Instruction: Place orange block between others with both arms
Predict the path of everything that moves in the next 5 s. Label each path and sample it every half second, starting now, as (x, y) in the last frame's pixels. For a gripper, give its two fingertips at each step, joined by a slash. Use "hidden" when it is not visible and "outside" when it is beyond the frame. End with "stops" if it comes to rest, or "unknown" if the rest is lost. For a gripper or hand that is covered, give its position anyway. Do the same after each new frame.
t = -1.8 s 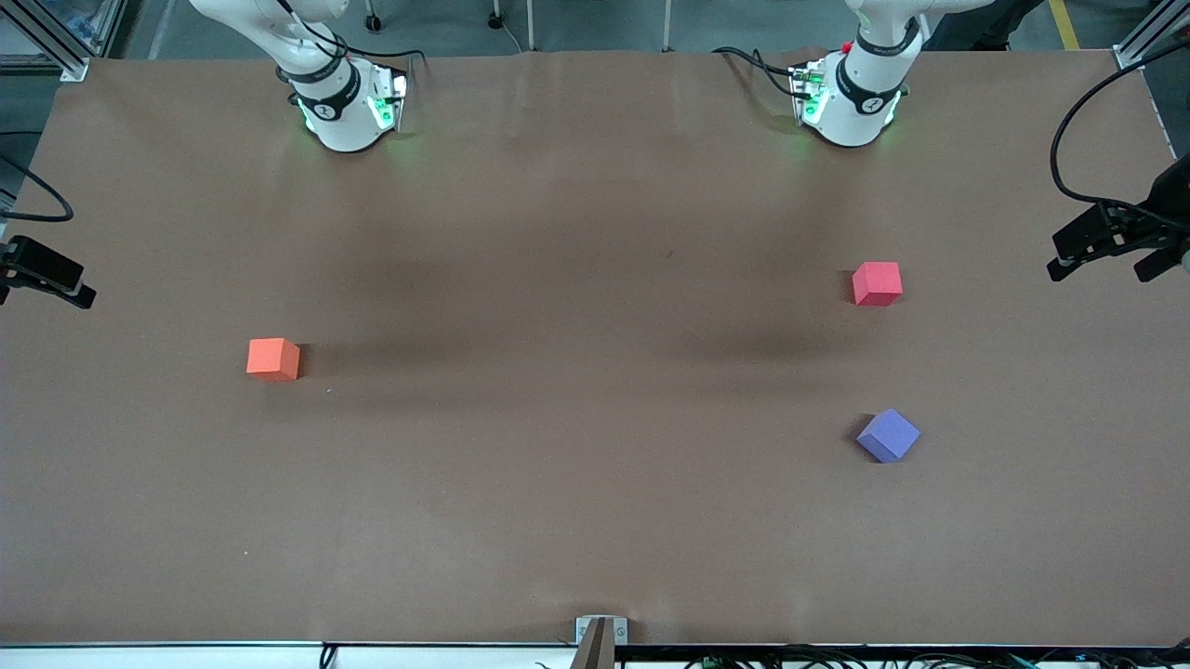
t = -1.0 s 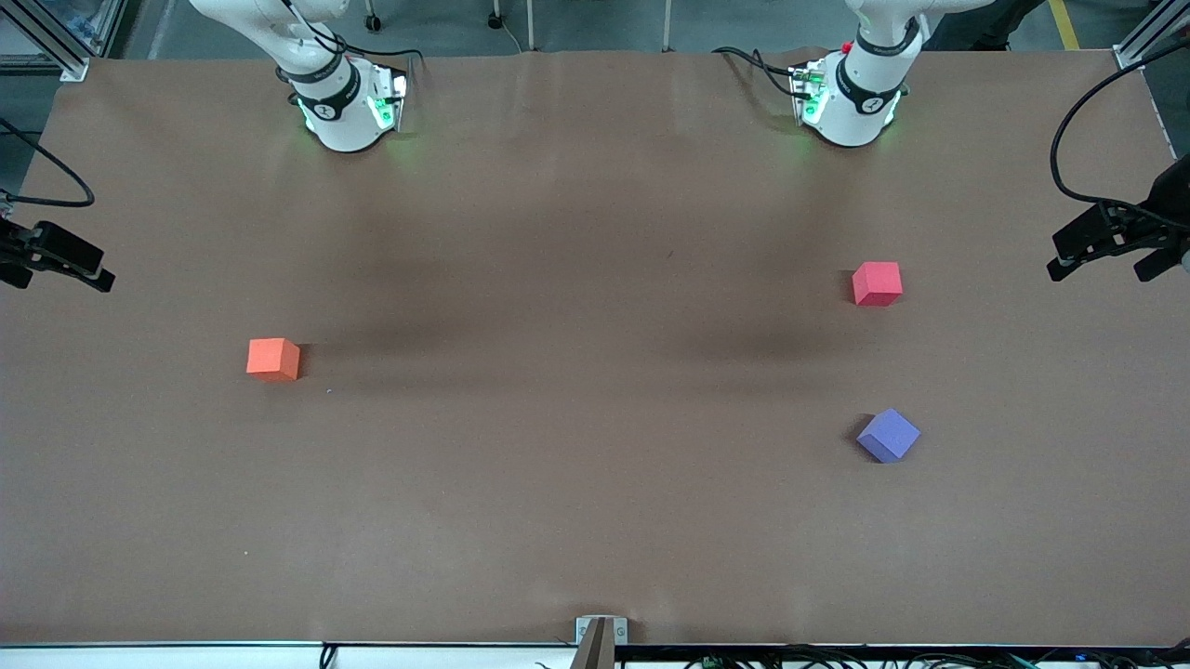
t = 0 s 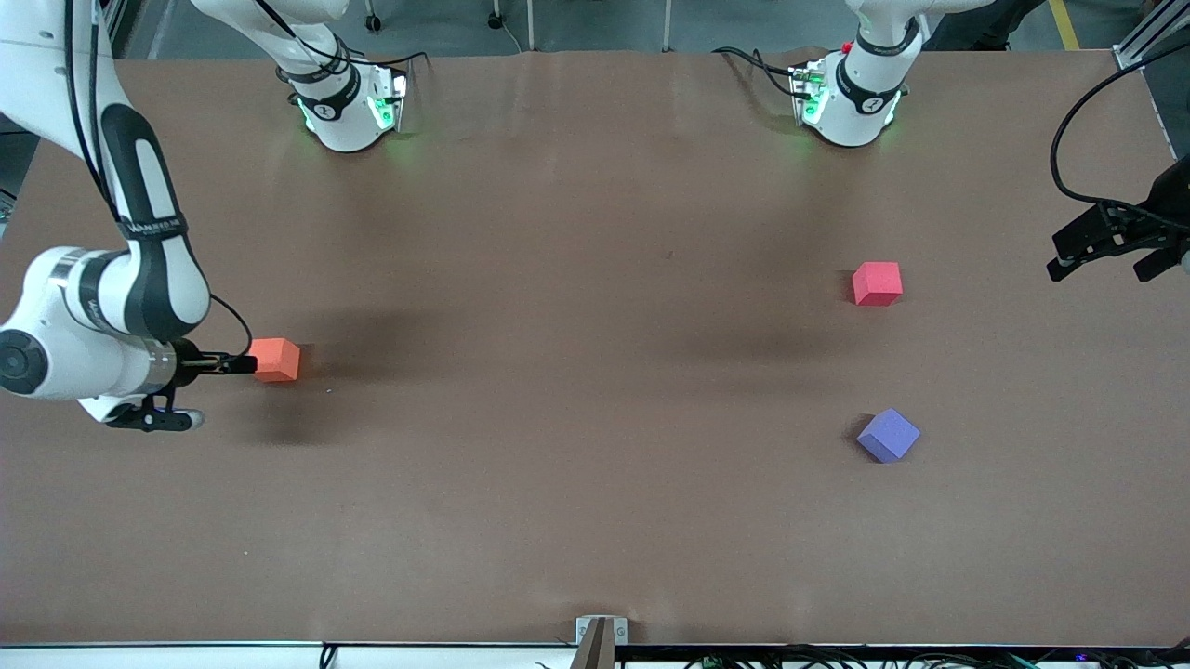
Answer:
orange block: (273, 359) (273, 359) (273, 359) (273, 359) (292, 371) (350, 379) hidden hidden (615, 347) stops
robot's left gripper: (1055, 275)/(1135, 275) (1056, 275)/(1136, 274) (1056, 275)/(1136, 274) (1055, 275)/(1136, 274) (1055, 275)/(1135, 274) (1053, 275)/(1134, 275) (1053, 275)/(1133, 275) (1051, 275)/(1131, 275) (1035, 284)/(1112, 284) (966, 299)/(1037, 300) (795, 343)/(856, 340)
robot's right gripper: (200, 360)/(250, 363) (224, 359)/(272, 360) (235, 360)/(283, 358) (247, 358)/(289, 356) (257, 374)/(285, 368) (390, 373)/(418, 349) (551, 372)/(562, 343) (611, 353)/(612, 325) (612, 360)/(613, 325) (601, 361)/(604, 315) (470, 394)/(497, 343)

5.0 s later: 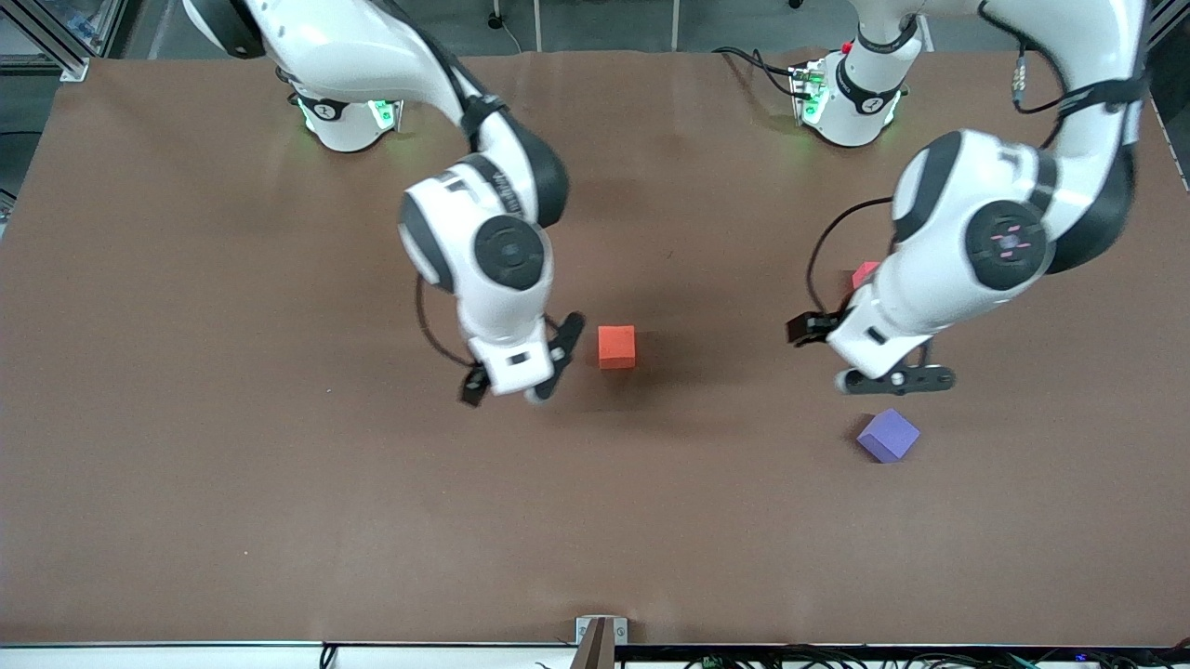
orange block: (615, 347) (615, 347) (615, 347) (615, 347) (615, 347) (617, 348) (690, 357) (771, 362) (854, 357) (872, 364) (877, 363)
robot's left gripper: (800, 341)/(862, 339) (682, 359)/(736, 350) (613, 358)/(664, 349) (591, 344)/(641, 338) (594, 349)/(642, 343) (597, 349)/(628, 345) (647, 369)/(679, 361) (755, 355)/(789, 347) (854, 360)/(887, 353) (857, 361)/(887, 355) (868, 362)/(897, 357)
robot's right gripper: (478, 391)/(504, 340) (304, 445)/(357, 403) (216, 409)/(285, 399) (63, 364)/(140, 370) (72, 355)/(136, 363) (73, 343)/(143, 345) (77, 341)/(147, 342) (70, 341)/(143, 340) (73, 333)/(145, 331) (62, 330)/(135, 329) (62, 329)/(136, 328)

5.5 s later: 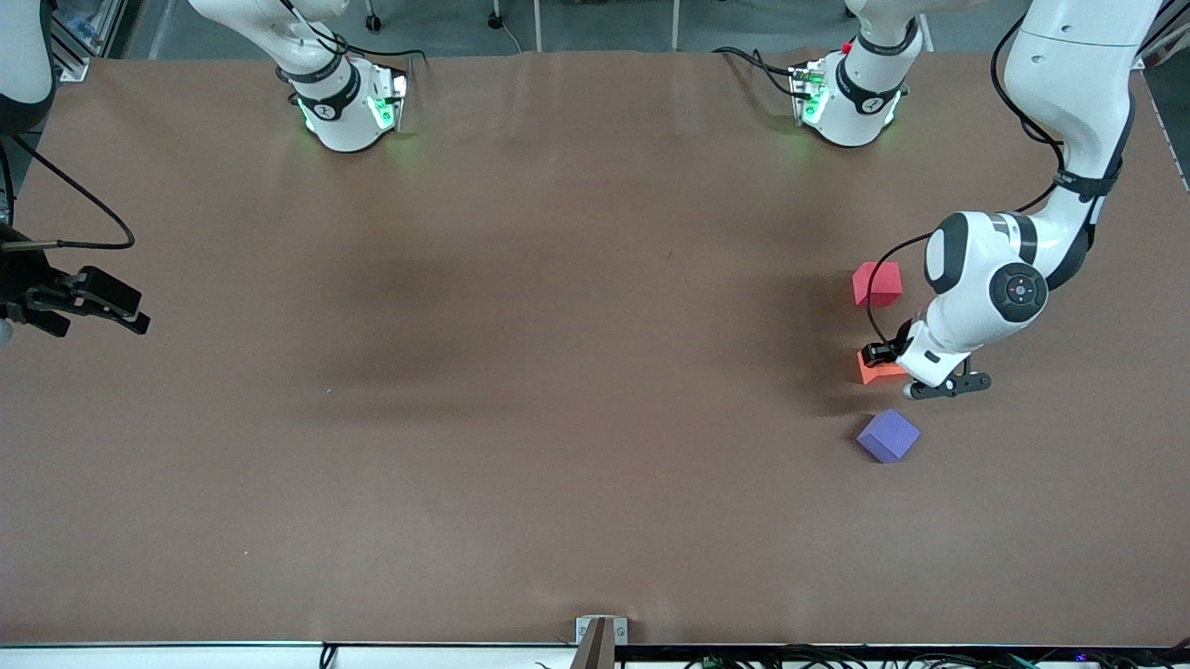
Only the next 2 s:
robot's left gripper: (871, 363)/(900, 359) (871, 363)/(900, 359) (869, 370)/(917, 362) (916, 371)/(973, 363) (988, 338)/(1059, 331)

